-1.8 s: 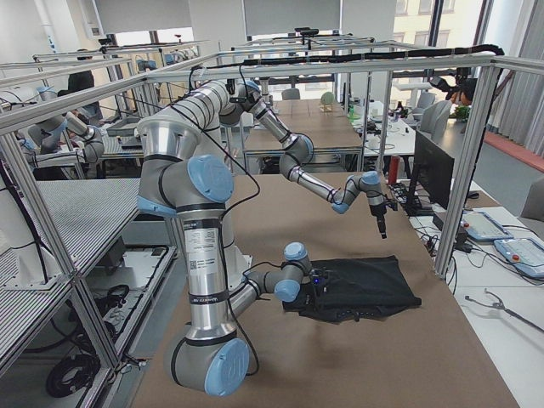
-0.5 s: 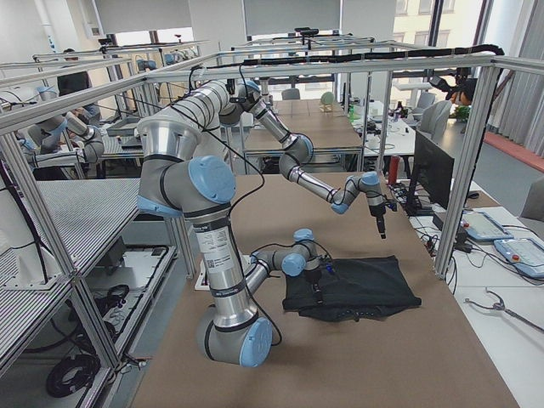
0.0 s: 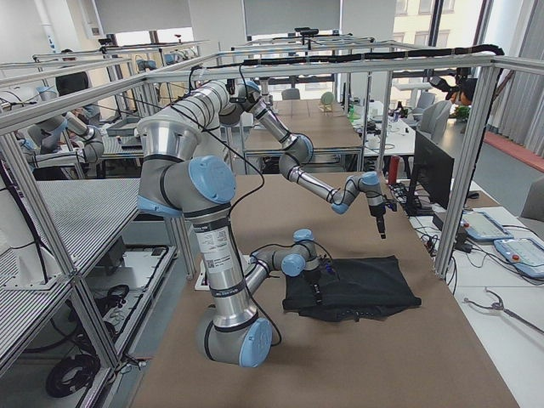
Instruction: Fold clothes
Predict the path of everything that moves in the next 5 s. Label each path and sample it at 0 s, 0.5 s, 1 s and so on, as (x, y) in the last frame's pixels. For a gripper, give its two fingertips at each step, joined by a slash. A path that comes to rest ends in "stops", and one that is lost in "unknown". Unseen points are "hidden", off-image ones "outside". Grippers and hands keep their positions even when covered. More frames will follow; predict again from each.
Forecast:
left gripper: (320, 305)/(320, 303) (320, 303)/(321, 300) (320, 301)/(321, 298) (317, 308)/(318, 304) (313, 308)/(315, 304) (310, 304)/(312, 300) (307, 300)/(308, 297) (304, 299)/(306, 296) (302, 298)/(303, 295) (299, 298)/(301, 295) (297, 299)/(299, 296)

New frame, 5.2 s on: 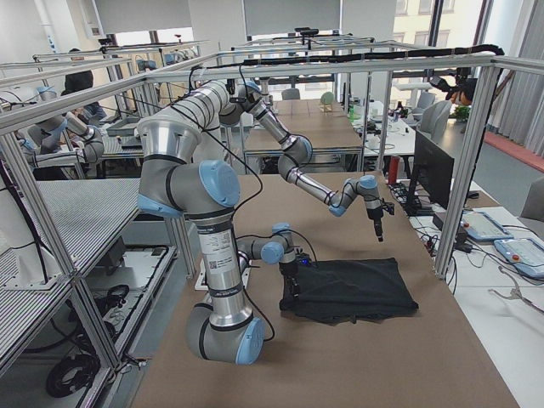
left gripper: (296, 300)/(298, 297) (295, 300)/(296, 296) (293, 301)/(295, 297) (290, 305)/(292, 302) (289, 308)/(291, 305) (298, 306)/(300, 303) (310, 309)/(311, 305) (317, 315)/(318, 312) (325, 316)/(327, 313) (337, 306)/(338, 303) (348, 310)/(350, 307)

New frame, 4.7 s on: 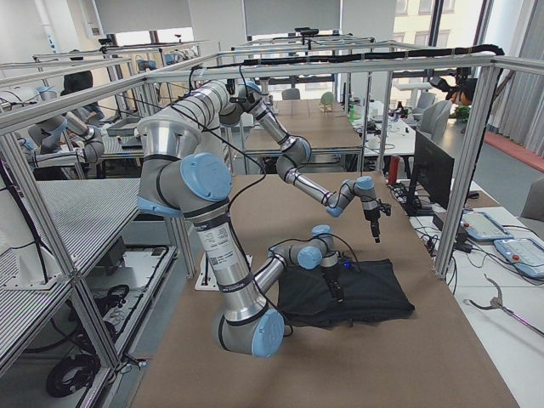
black shirt: (342, 292) (342, 292) (342, 292) (342, 292) (342, 292) (342, 292) (342, 292) (342, 292) (341, 291) (340, 290) (338, 282)
left gripper: (340, 303)/(342, 300) (351, 313)/(353, 310) (363, 323)/(364, 321) (372, 332)/(374, 329) (377, 336)/(379, 333) (375, 332)/(376, 328) (368, 323)/(369, 319) (362, 315)/(363, 311) stops
right gripper: (376, 243)/(379, 242) (376, 243)/(379, 242) (376, 243)/(379, 242) (376, 243)/(379, 242) (376, 243)/(379, 242) (364, 248)/(367, 247) (346, 254)/(350, 253) (330, 260)/(334, 259) (328, 259)/(331, 258) (325, 258)/(328, 257) (325, 250)/(329, 250)

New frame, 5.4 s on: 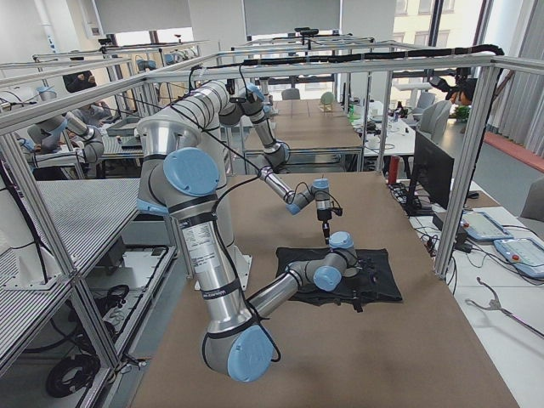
left gripper: (359, 312)/(360, 309) (342, 305)/(343, 302) (325, 298)/(326, 294) (308, 291)/(309, 286) (305, 291)/(307, 286) (305, 292)/(306, 287) (304, 292)/(306, 287) (304, 292)/(306, 287) (304, 292)/(306, 287) (301, 296)/(302, 291) (295, 303)/(296, 298)
right gripper: (326, 245)/(329, 244) (313, 241)/(317, 240) (300, 238)/(305, 236) (288, 234)/(293, 232) (283, 238)/(287, 236) (278, 244)/(283, 241) (276, 247)/(280, 245) (278, 247)/(282, 245) stops

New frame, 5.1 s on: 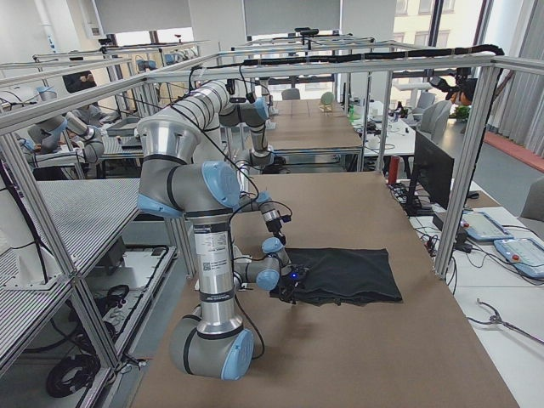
black shirt: (336, 275) (336, 275) (336, 275) (330, 275) (323, 274) (319, 273) (328, 274) (338, 275) (342, 277) (346, 280) (349, 282)
left gripper: (293, 304)/(295, 299) (291, 302)/(293, 298) (289, 300)/(290, 297) (281, 293)/(283, 290) (273, 285)/(274, 283) (273, 279)/(274, 278) (302, 282)/(303, 280) (330, 284)/(332, 283) (338, 282)/(341, 279) (342, 279)/(345, 274) (346, 275)/(350, 270)
right gripper: (281, 247)/(285, 244) (281, 247)/(284, 245) (281, 247)/(284, 246) (278, 239)/(280, 238) (274, 230)/(276, 229) (277, 223)/(280, 222) (307, 223)/(309, 221) (336, 223)/(339, 221) (347, 223)/(351, 222) (354, 223)/(361, 224) (361, 224)/(370, 225)

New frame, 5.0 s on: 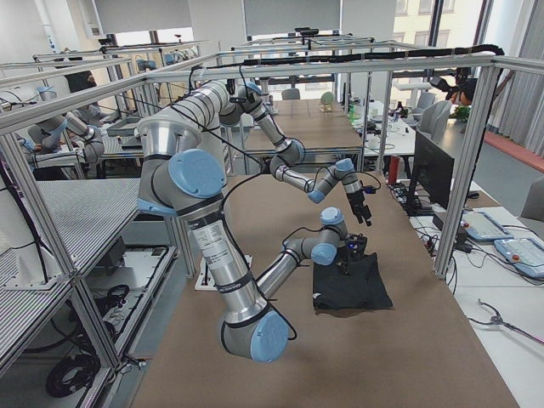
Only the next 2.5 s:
right gripper: (361, 224)/(371, 225) (361, 227)/(370, 229) (360, 227)/(369, 230) (358, 199)/(365, 200) (356, 171)/(361, 170) (354, 149)/(359, 147)

